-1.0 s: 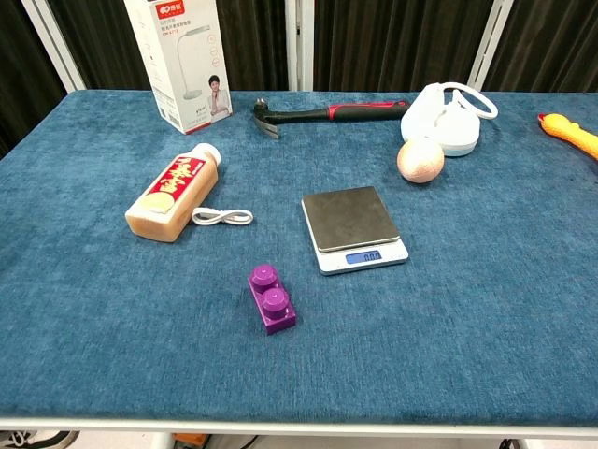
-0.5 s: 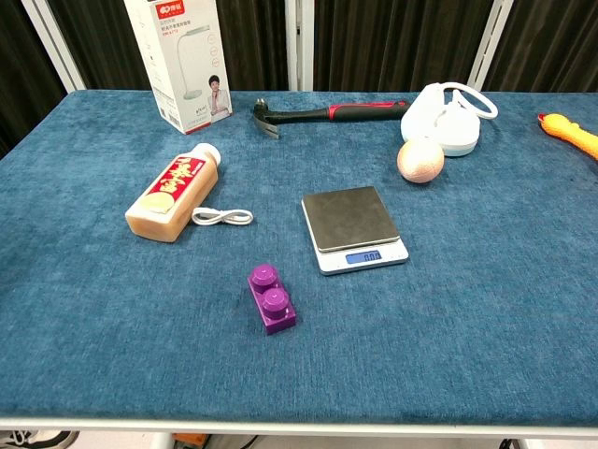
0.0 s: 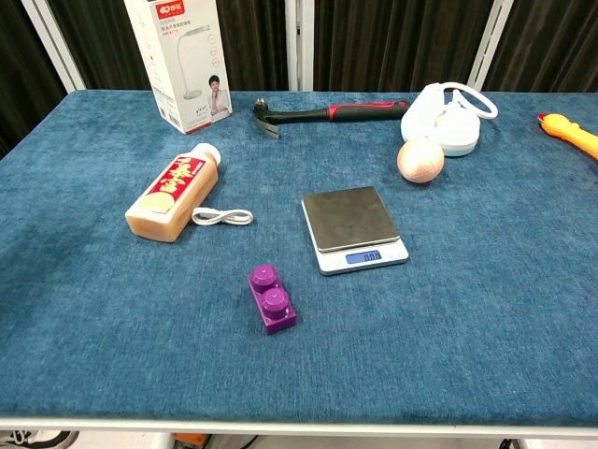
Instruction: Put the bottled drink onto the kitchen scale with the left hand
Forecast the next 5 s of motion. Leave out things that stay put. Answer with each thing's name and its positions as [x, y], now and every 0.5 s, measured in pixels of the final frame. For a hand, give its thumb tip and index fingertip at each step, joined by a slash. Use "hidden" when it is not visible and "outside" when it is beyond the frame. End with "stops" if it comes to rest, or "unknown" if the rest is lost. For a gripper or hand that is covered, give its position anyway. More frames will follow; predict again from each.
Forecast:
orange drink bottle with red label: [174, 195] [174, 195] [174, 195] [174, 195] [174, 195] [172, 194] [155, 189] [170, 157] [262, 148] [330, 163] [350, 185]
left robot hand: outside [64, 82]/[62, 22] [156, 144]/[140, 89] [192, 180]/[167, 127] [198, 192]/[171, 141] [198, 200]/[170, 150] [151, 218]/[146, 165] [155, 193]/[160, 135] [236, 187]/[253, 122] [301, 200]/[319, 136] [322, 222]/[337, 161]

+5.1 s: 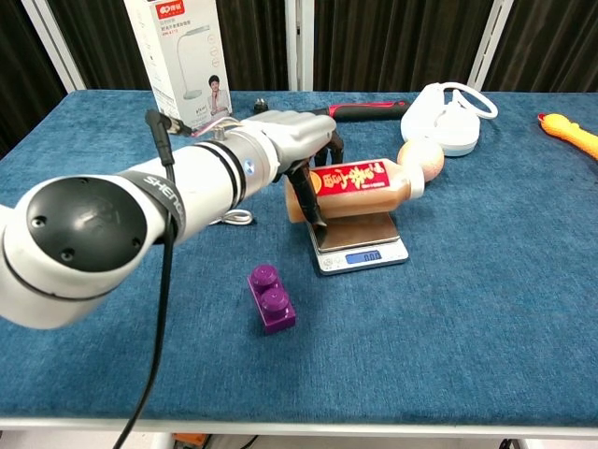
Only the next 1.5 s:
left robot hand: [324, 227]/[338, 166] [317, 221]/[340, 166] [267, 169]/[291, 85] outside

